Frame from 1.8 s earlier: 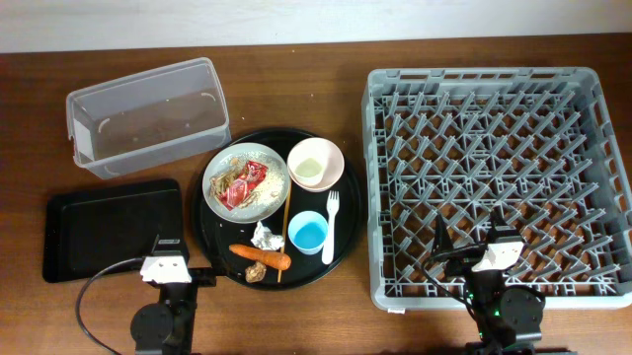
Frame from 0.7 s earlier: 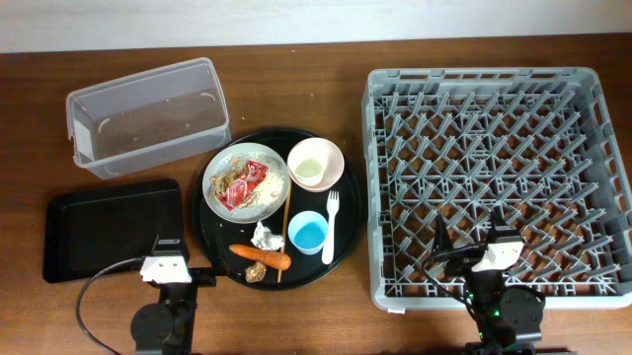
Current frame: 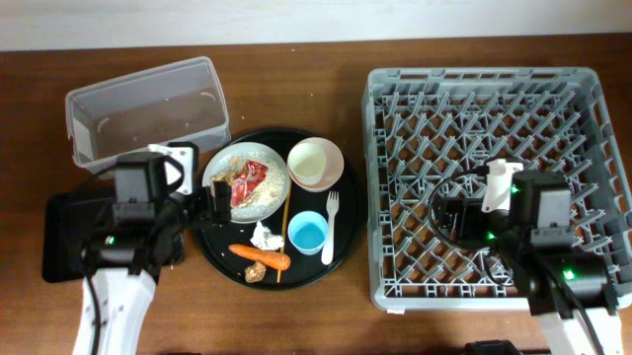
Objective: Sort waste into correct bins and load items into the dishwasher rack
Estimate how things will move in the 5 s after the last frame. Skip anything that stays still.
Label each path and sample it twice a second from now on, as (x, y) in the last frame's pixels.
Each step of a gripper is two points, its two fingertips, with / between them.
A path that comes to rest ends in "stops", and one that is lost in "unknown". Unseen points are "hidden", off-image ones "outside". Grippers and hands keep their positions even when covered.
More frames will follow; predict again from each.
red wrapper: (247, 182) (247, 182) (258, 185) (267, 187) (241, 156) (185, 106) (183, 109) (183, 114) (183, 122) (184, 129) hidden
robot's left gripper: (176, 190)/(227, 190) (216, 204)/(243, 198) (232, 199)/(232, 199) (251, 193)/(266, 183) (255, 171)/(255, 171) (157, 114)/(178, 103) (250, 227)/(276, 223) (269, 246)/(269, 246) (173, 118)/(199, 109) (172, 145)/(198, 137) (191, 167)/(227, 161)

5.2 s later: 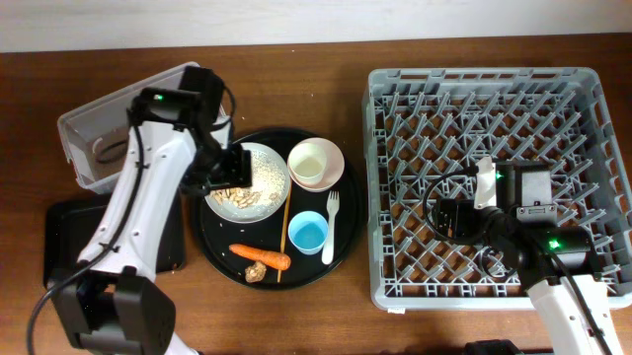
blue cup: (308, 232) (308, 232) (324, 212) (340, 192) (350, 178) (406, 193) (548, 233) (574, 242) (573, 243) hidden hidden
white cup: (309, 164) (309, 164) (309, 164) (309, 164) (309, 164) (309, 164) (309, 164) (309, 164) (311, 165) (357, 155) (404, 154)
robot's left gripper: (210, 191)/(248, 186) (278, 228)/(301, 230) (311, 165)/(311, 165) (330, 171)/(330, 171) (334, 172)/(334, 172) (267, 171)/(276, 171) (231, 172)/(241, 172) (247, 154)/(269, 157) (295, 163)/(300, 164) (332, 139)/(332, 139) (349, 156)/(351, 155)
robot's right gripper: (434, 212)/(485, 213) (434, 213)/(485, 215) (421, 195)/(453, 185) (359, 207)/(370, 176) (357, 203)/(359, 171) (385, 168)/(393, 157) (583, 226)/(608, 247) (489, 180)/(536, 201) (481, 182)/(528, 199) (391, 173)/(415, 157) (370, 176)/(382, 163)

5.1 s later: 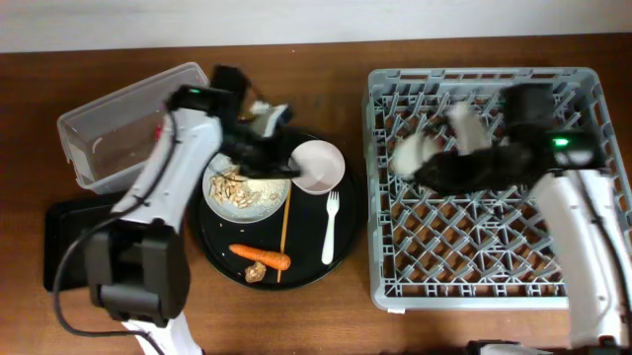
white cup: (413, 155) (564, 202) hidden (570, 199) stops
pink bowl: (316, 166) (316, 166) (316, 166) (316, 166) (317, 159) (358, 168) (370, 168) hidden hidden (469, 125) (469, 125)
robot's left gripper: (311, 171)/(316, 169) (214, 173)/(216, 173) (213, 175)/(217, 174) (286, 150)/(302, 152) (294, 158)/(294, 158) (331, 159)/(331, 159) (328, 158)/(339, 160) (205, 142)/(220, 139) (205, 142)/(220, 139) (202, 157)/(224, 152) (193, 180)/(214, 176)
robot's right gripper: (407, 177)/(426, 172) (556, 194)/(590, 220) (468, 158)/(513, 171) (398, 187)/(441, 179) (404, 181)/(441, 173) (389, 171)/(402, 170) (402, 167)/(402, 167) (585, 117)/(585, 117) (489, 148)/(493, 148) (414, 167)/(460, 170) (309, 212)/(345, 207)

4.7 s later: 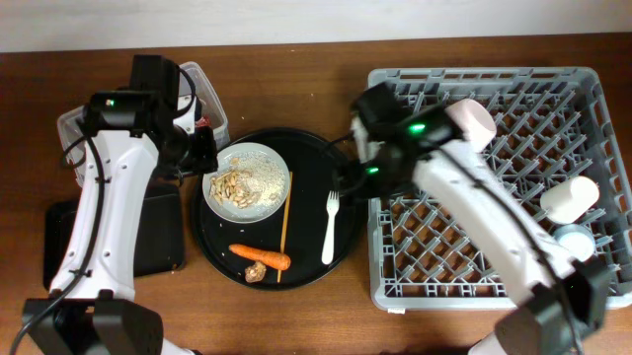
white plastic fork: (330, 227) (330, 227) (343, 219) (355, 211) (370, 208) (394, 224) stops
wooden chopstick: (284, 227) (284, 227) (285, 228) (287, 229) (287, 230) (287, 230) (287, 230) (287, 230) (293, 223) (332, 188) (375, 194)
carrot: (261, 256) (261, 256) (261, 256) (261, 256) (261, 256) (261, 256) (261, 256) (261, 256) (268, 255) (273, 250) (274, 248)
brown food scrap: (255, 272) (255, 272) (254, 272) (253, 272) (253, 272) (253, 272) (253, 272) (253, 272) (268, 273) (275, 272) (275, 272)
robot's left gripper: (196, 170)/(217, 165) (192, 180)/(214, 176) (192, 180)/(214, 176) (192, 180)/(214, 176) (192, 180)/(214, 176) (192, 180)/(214, 176) (270, 214)/(291, 217) (277, 232)/(301, 236) (287, 235)/(288, 235) (317, 210)/(317, 210) (402, 202)/(402, 202)
robot's right gripper: (341, 196)/(384, 188) (312, 200)/(347, 200) (318, 204)/(347, 206) (328, 208)/(338, 209) (385, 165)/(395, 165) (384, 183)/(408, 182) (457, 172)/(484, 178) (457, 175)/(485, 181) (457, 176)/(485, 181) (457, 178)/(485, 184) (481, 182)/(510, 189)

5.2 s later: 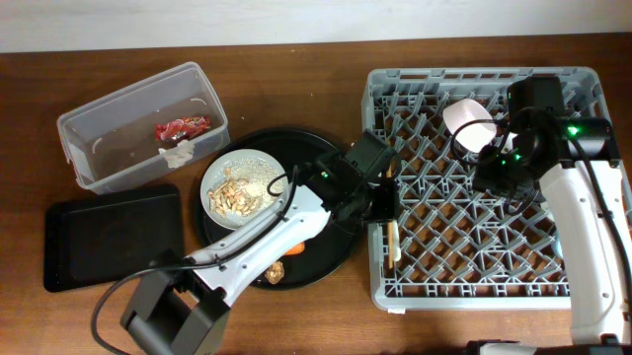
grey plate: (244, 189) (244, 189) (244, 189) (242, 195) (236, 202) (229, 211) (207, 201) (170, 205) (156, 211) (147, 206) (144, 200)
rice and peanut shells: (243, 191) (243, 191) (243, 191) (241, 197) (234, 204) (227, 213) (205, 203) (170, 208) (151, 220) (139, 230) (141, 232)
carrot: (274, 248) (274, 248) (274, 248) (275, 248) (282, 249) (293, 249) (287, 251) stops
brown food scrap: (275, 272) (275, 272) (275, 272) (277, 272) (286, 268) (301, 261) (295, 265) stops
robot's left gripper: (388, 211)/(397, 211) (306, 174)/(325, 172) (281, 192)/(300, 191) (269, 231)/(288, 231) (274, 218)/(281, 218) (273, 209)/(273, 209) (258, 197)/(258, 197) (218, 189)/(218, 189) (200, 185)/(200, 185) (151, 177)/(151, 177) (147, 171)/(147, 171)

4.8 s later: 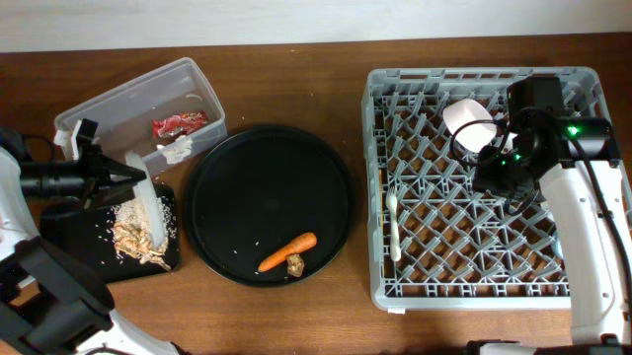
grey plate: (145, 199) (142, 201) (141, 189) (166, 167) (322, 99) (403, 122) (396, 132) (390, 133) stops
carrot: (287, 251) (287, 251) (287, 251) (287, 251) (287, 251) (287, 251) (287, 251) (287, 251) (278, 246) (154, 223) (106, 254)
robot's left gripper: (147, 176)/(147, 176) (142, 178)/(142, 178) (143, 170)/(143, 170) (136, 147)/(136, 147) (312, 115)/(312, 115) (435, 123)/(435, 123) (334, 146)/(363, 132) (258, 243)/(302, 251) (277, 246)/(285, 248) (161, 219)/(169, 215) (88, 255)/(92, 247)
robot's right gripper: (480, 182)/(510, 189) (480, 183)/(510, 190) (480, 184)/(510, 191) (480, 185)/(510, 192) (531, 213)/(562, 226) (521, 219)/(552, 232) stops

